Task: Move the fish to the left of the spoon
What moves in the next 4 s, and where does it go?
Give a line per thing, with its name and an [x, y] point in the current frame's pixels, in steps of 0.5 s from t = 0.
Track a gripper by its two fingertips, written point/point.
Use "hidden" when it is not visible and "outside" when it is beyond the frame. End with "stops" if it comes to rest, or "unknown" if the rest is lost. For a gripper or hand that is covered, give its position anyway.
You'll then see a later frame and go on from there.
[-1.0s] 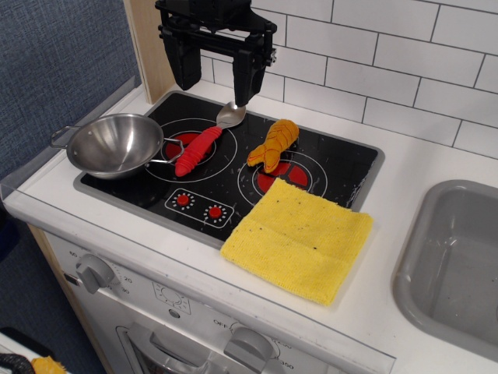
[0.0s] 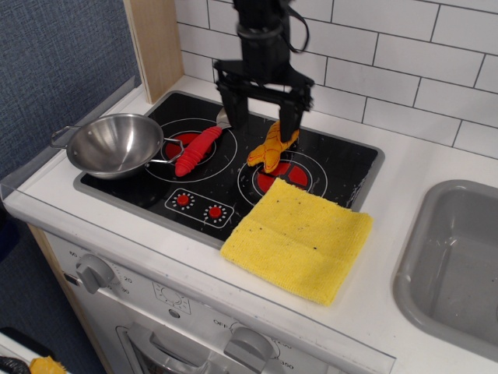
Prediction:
orange toy fish: [274, 145] [274, 145] [275, 147] [237, 105] [200, 62] [200, 81] [200, 100] stops
black robot gripper: [237, 127]/[286, 140] [259, 144]/[304, 157] [267, 145]/[296, 153] [231, 104]/[258, 112] [195, 62]/[220, 70] [184, 67]/[218, 76] [174, 72]/[215, 82] [188, 78]/[232, 89] [214, 87]/[261, 98]

